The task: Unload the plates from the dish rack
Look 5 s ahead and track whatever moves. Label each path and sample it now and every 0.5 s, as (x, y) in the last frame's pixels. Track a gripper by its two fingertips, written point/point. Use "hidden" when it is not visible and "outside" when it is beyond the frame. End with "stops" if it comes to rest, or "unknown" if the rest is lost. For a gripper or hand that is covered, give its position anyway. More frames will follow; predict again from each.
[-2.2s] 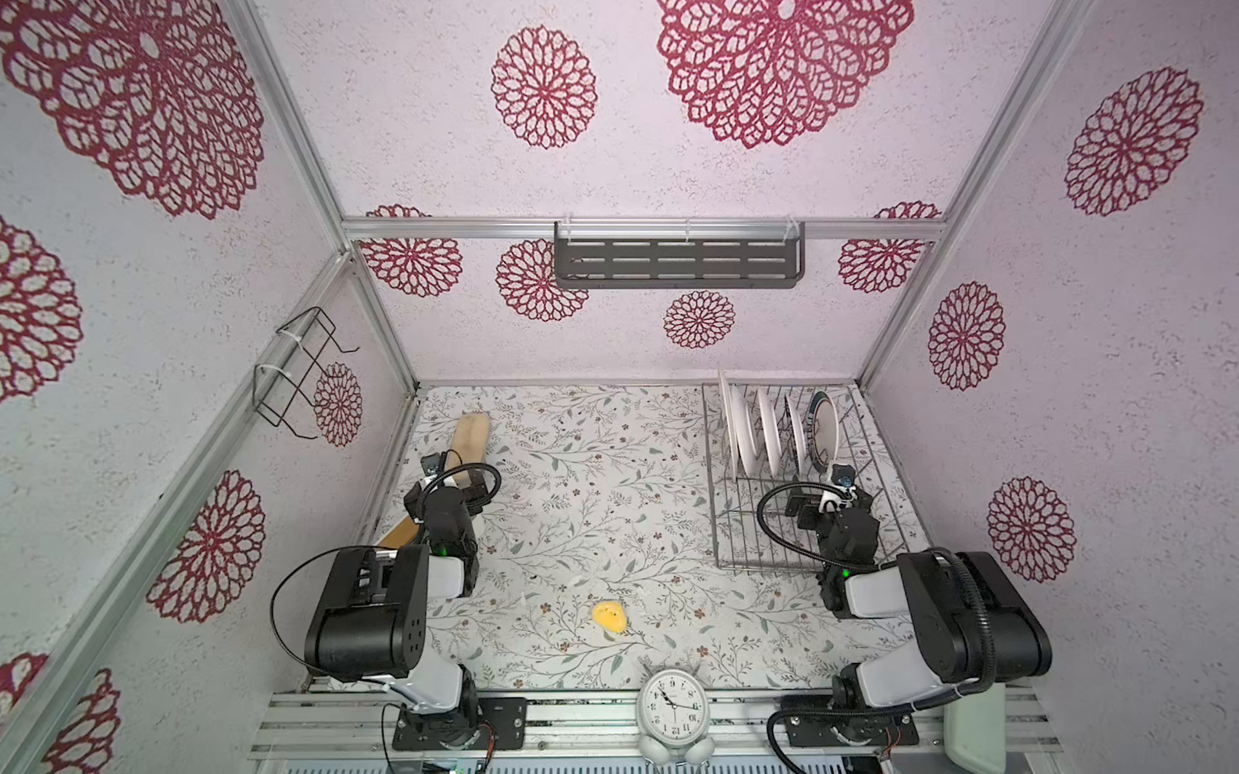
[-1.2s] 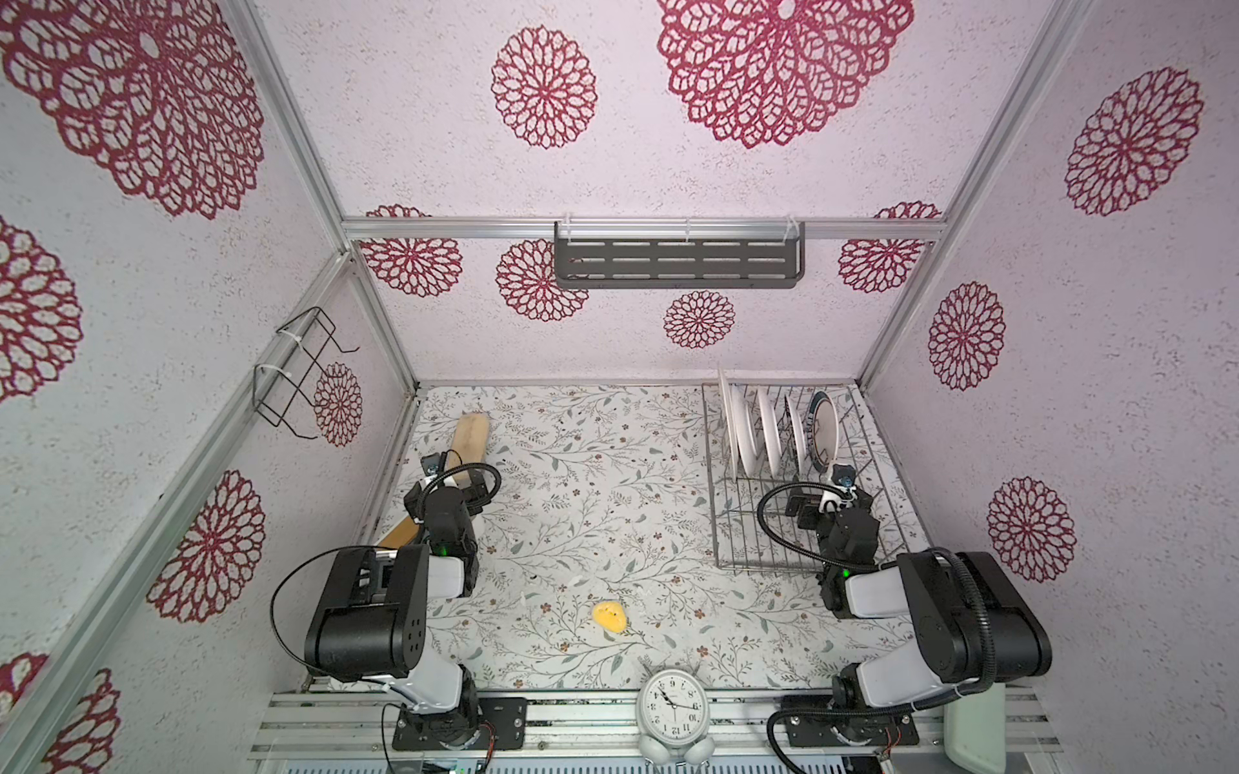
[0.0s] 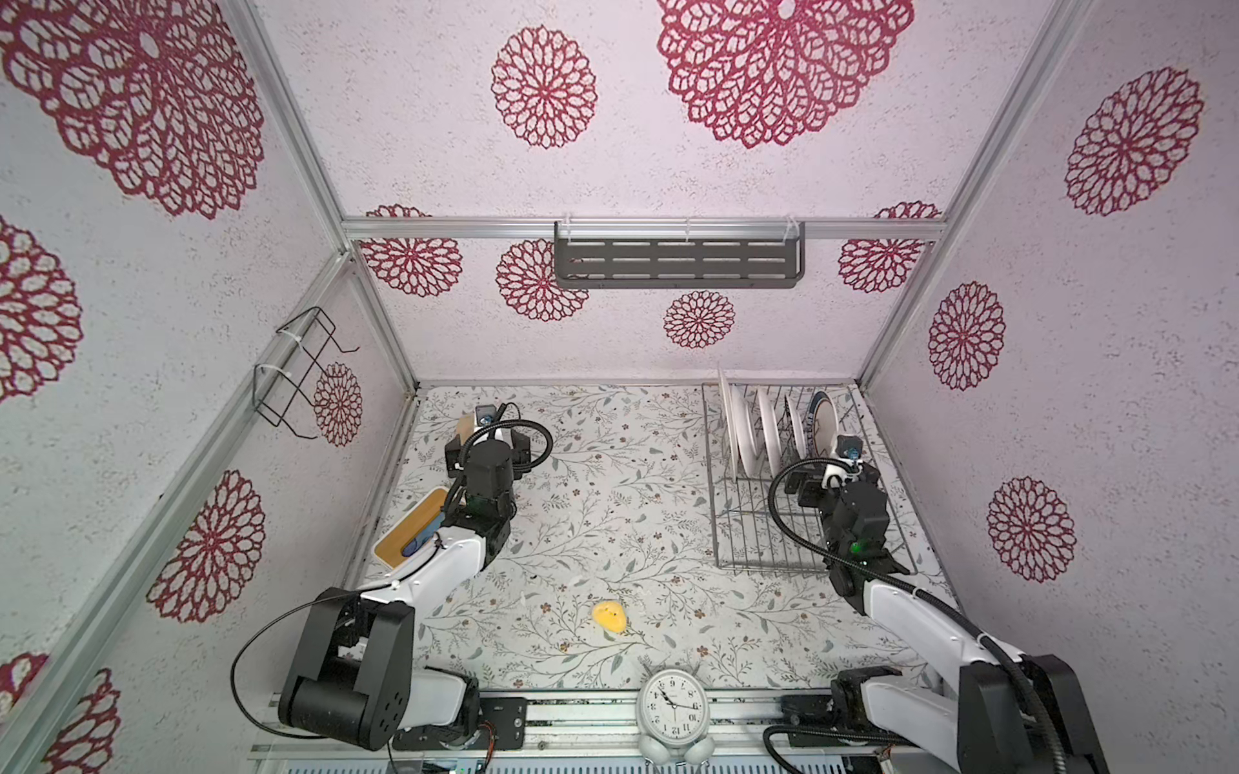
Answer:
white plate with grid pattern: (730, 424) (730, 424) (730, 424) (730, 424) (730, 424) (730, 424) (730, 424) (730, 424) (730, 423) (728, 418) (718, 396)
robot's left gripper: (459, 438)/(511, 433) (487, 462)/(536, 454) (508, 478)/(552, 465) (518, 483)/(560, 469) (521, 484)/(563, 471) (526, 487)/(567, 474) (528, 488)/(569, 474) (529, 488)/(570, 474) (530, 489)/(570, 474) (530, 481)/(571, 465) (533, 467)/(574, 451)
robot's right gripper: (793, 454)/(848, 457) (759, 433)/(816, 435) (709, 447)/(764, 441) (706, 424)/(755, 420) (716, 422)/(744, 419) (725, 420)/(741, 418) (730, 421)/(739, 420) (729, 421)/(734, 421) (732, 423)/(737, 423) (728, 418)/(733, 417) (723, 404)/(728, 403)

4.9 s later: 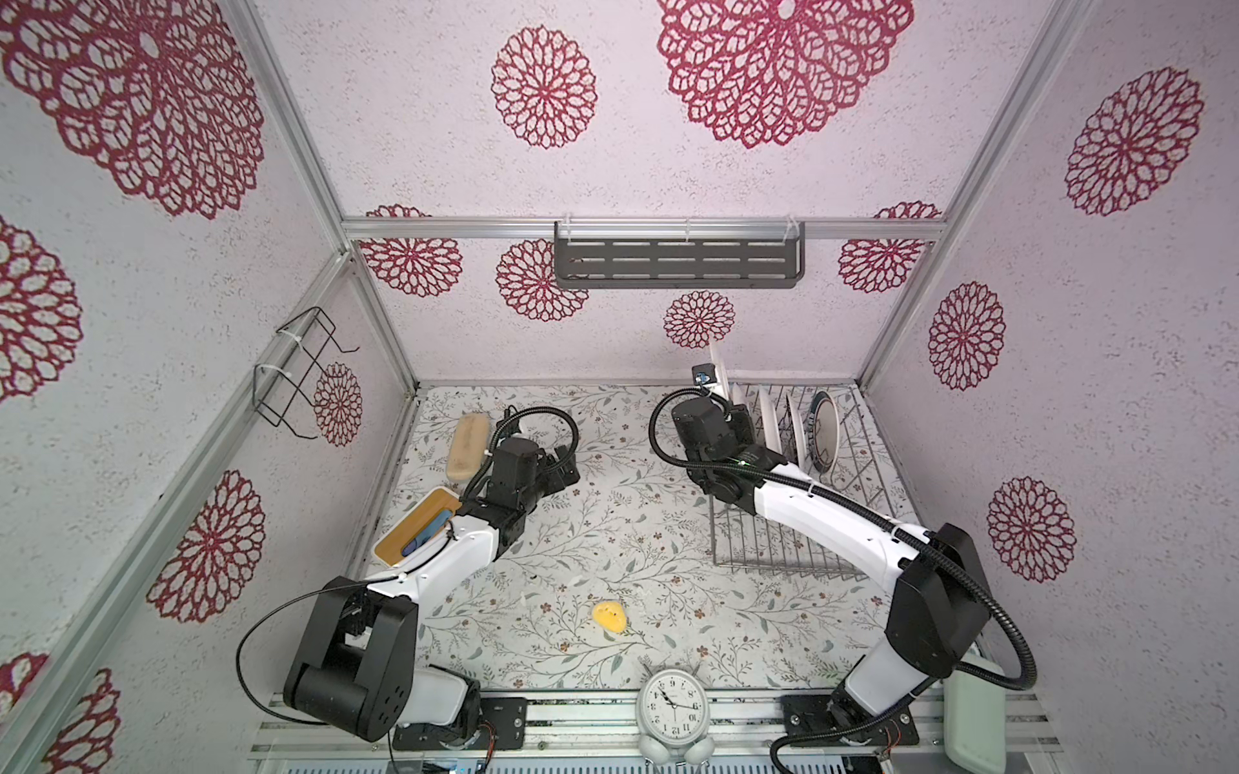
white plate with grid pattern: (722, 401) (703, 379) (691, 372) (672, 408) (656, 403) (643, 404) (632, 407) (620, 412) (581, 421) (556, 432) (566, 434)
robot's left gripper: (531, 470)/(572, 453) (536, 467)/(577, 452) (546, 458)/(585, 442) (563, 444)/(594, 430) (578, 431)/(593, 419) (585, 425)/(590, 421) (586, 421)/(586, 420) (577, 427)/(577, 425) (539, 438)/(540, 436) (521, 461)/(521, 459) (522, 440)/(522, 438)
robot's right gripper: (727, 405)/(732, 404) (711, 397)/(716, 396) (716, 403)/(722, 402) (704, 424)/(708, 425) (698, 419)/(699, 420) (686, 419)/(687, 421) (681, 416)/(681, 422) (677, 408)/(672, 428) (675, 414)/(680, 437) (685, 422)/(702, 442) (694, 419)/(719, 438)

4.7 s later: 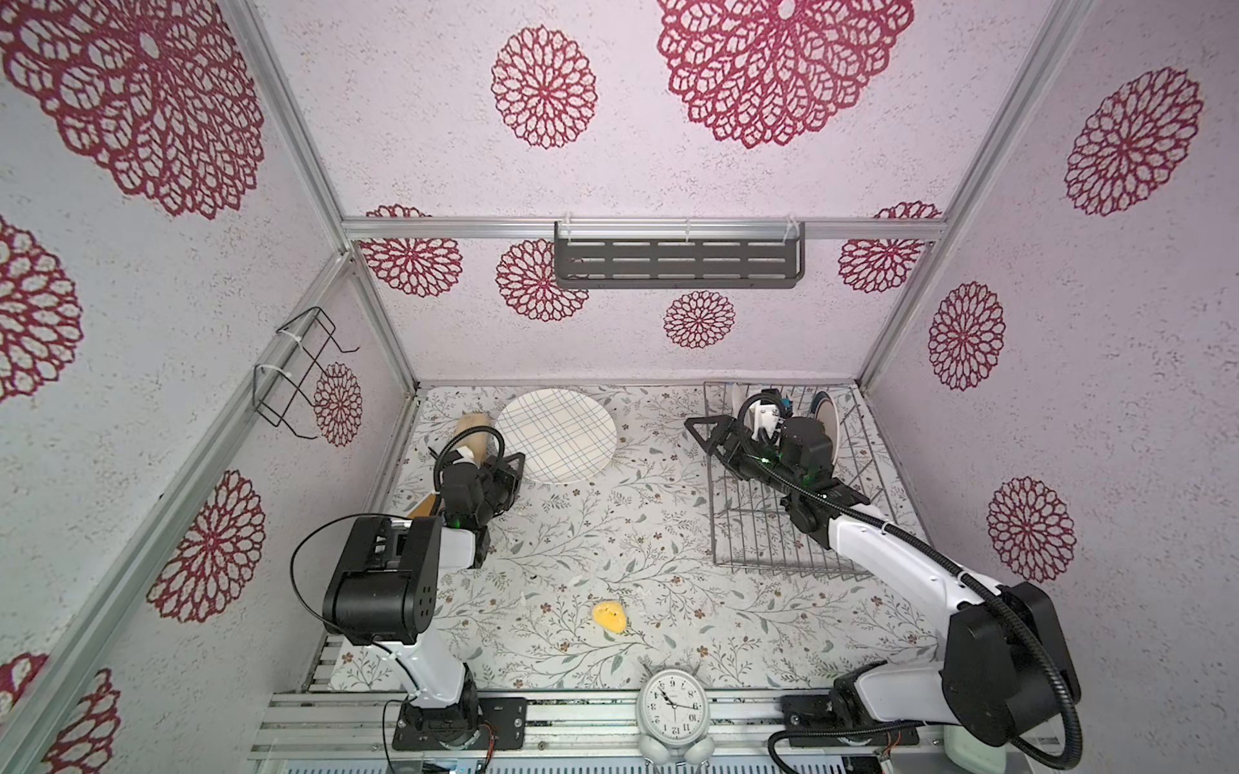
white plate with grid pattern: (556, 435) (572, 433) (589, 430) (602, 429) stops
robot's left gripper: (521, 458)/(521, 456) (527, 436)/(527, 434) (554, 436)/(555, 434) (566, 442)/(567, 440) (564, 449)/(570, 433) (558, 451)/(570, 422) (544, 458)/(565, 427) (532, 471)/(560, 443) (568, 487)/(602, 467) (580, 491)/(614, 472) (583, 490)/(616, 470)
robot's right gripper: (687, 422)/(709, 442) (696, 424)/(725, 442) (702, 424)/(734, 441) (704, 427)/(737, 444) (710, 424)/(744, 442) (718, 420)/(752, 439) (733, 426)/(768, 446) (760, 431)/(807, 447) (770, 438)/(823, 445) (760, 442)/(805, 442) (758, 437)/(790, 435)

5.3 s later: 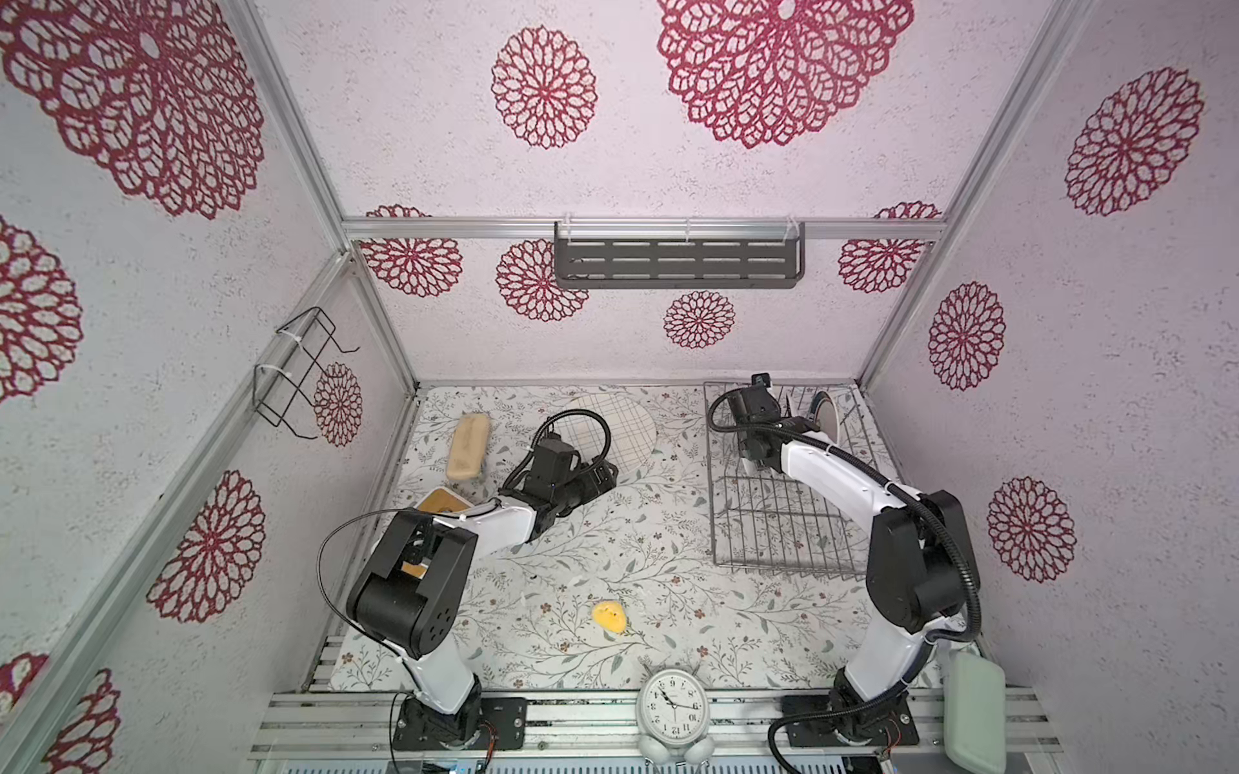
white plate with green and red rim: (769, 432) (769, 432) (769, 432) (769, 432) (769, 432) (771, 430) (774, 428) (773, 426) (773, 422) (774, 410) (772, 384)
robot's right gripper: (760, 434)/(787, 432) (764, 431)/(786, 429) (763, 431)/(783, 429) (767, 432)/(782, 430) (770, 431)/(781, 430) (776, 430)/(783, 429) (781, 430)/(787, 429) (780, 428)/(785, 428) (782, 417)/(788, 417) (782, 407)/(788, 406) (790, 390)/(796, 389)

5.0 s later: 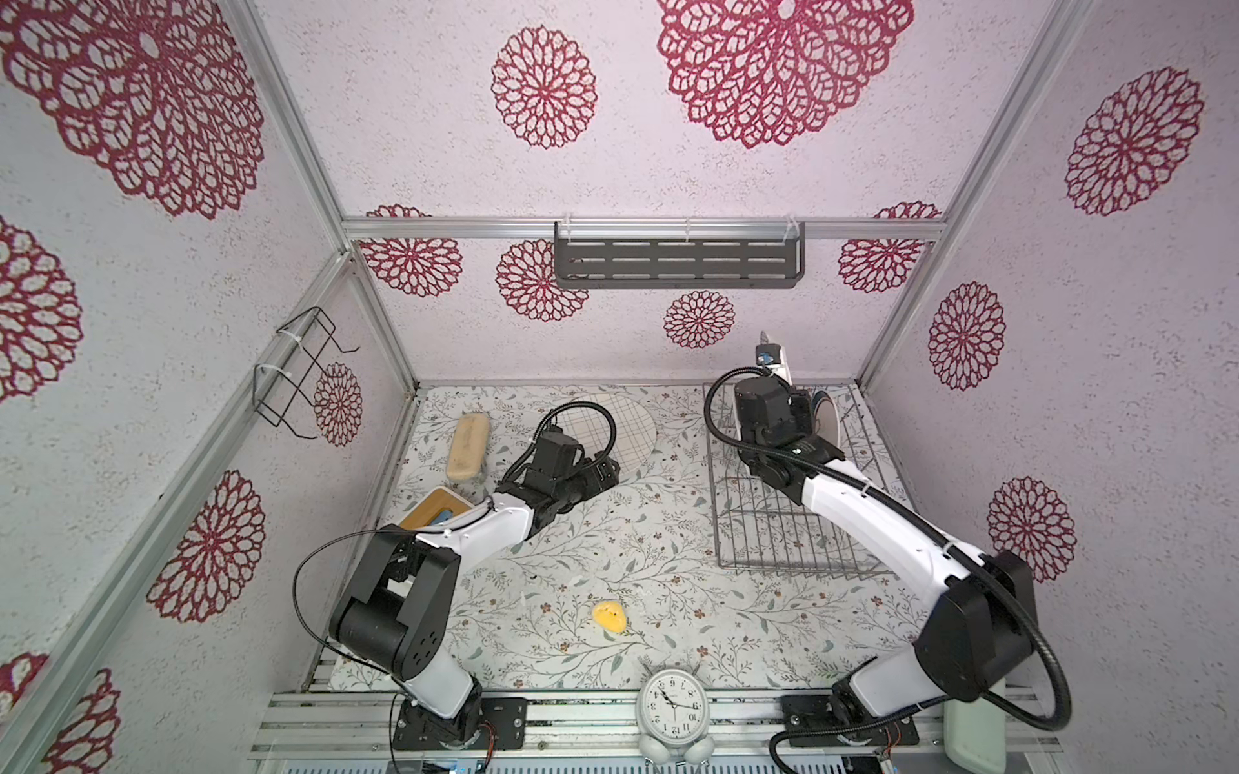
white plate with green and red rim: (772, 383) (767, 393) (707, 430) (686, 425) (676, 425) (668, 435) (647, 460) (627, 486) (621, 505) (617, 516) (616, 519)
robot's left gripper: (583, 486)/(619, 467) (600, 473)/(630, 451) (604, 460)/(630, 436) (613, 449)/(632, 429) (620, 442)/(630, 431) (624, 440)/(626, 439) (604, 450)/(605, 448) (584, 490)/(586, 489) (582, 511)/(584, 509) (578, 522)/(580, 520) (577, 524)/(579, 522)
robot's right gripper: (789, 390)/(795, 389) (789, 407)/(795, 408) (734, 441)/(738, 442) (712, 437)/(715, 439) (700, 443)/(703, 445) (697, 438)/(705, 446) (701, 428)/(716, 443) (704, 431)/(720, 446) (701, 450)/(721, 463) (689, 467)/(712, 479) (681, 476)/(705, 486)

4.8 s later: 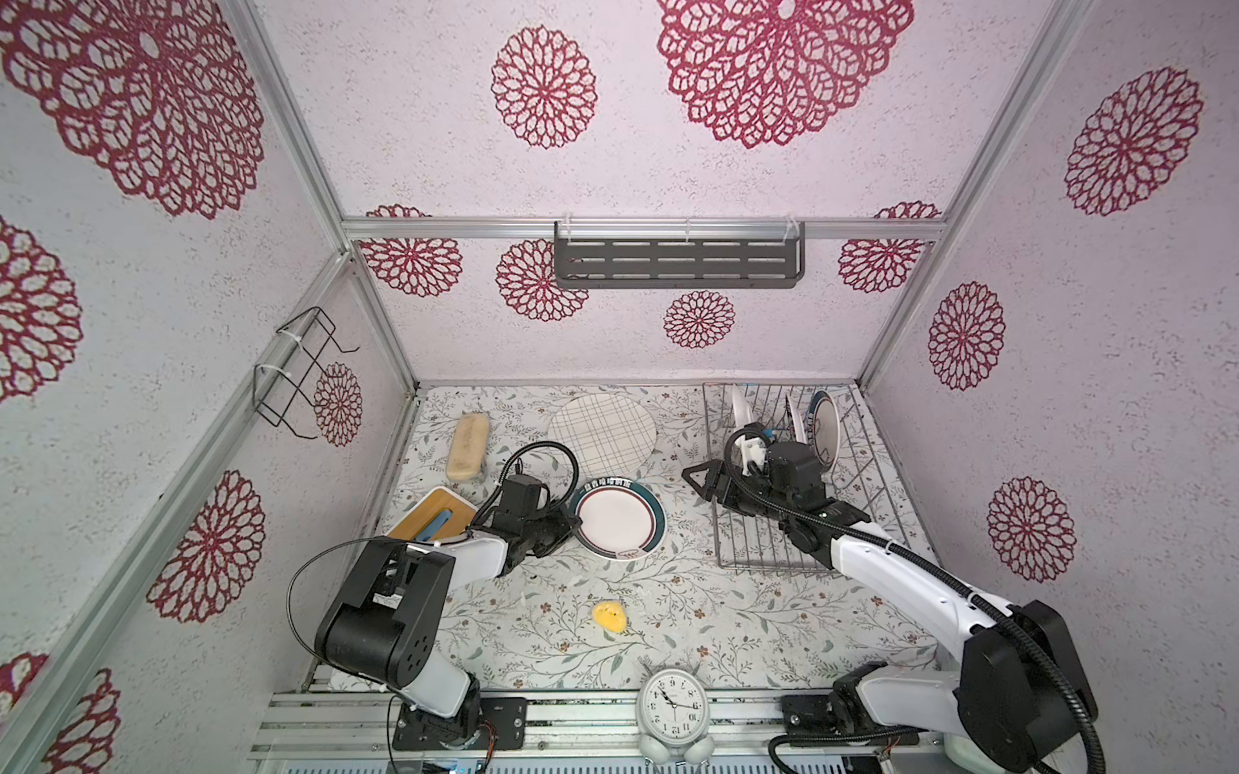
robot's left gripper: (578, 524)/(580, 522) (573, 530)/(580, 524) (567, 535)/(581, 523) (552, 528)/(573, 511) (549, 500)/(572, 483) (555, 500)/(578, 482) stops
robot's right gripper: (682, 474)/(706, 485) (681, 477)/(705, 487) (681, 478)/(706, 488) (711, 441)/(749, 449) (722, 427)/(770, 429) (724, 424)/(768, 424) (738, 431)/(768, 430) stops

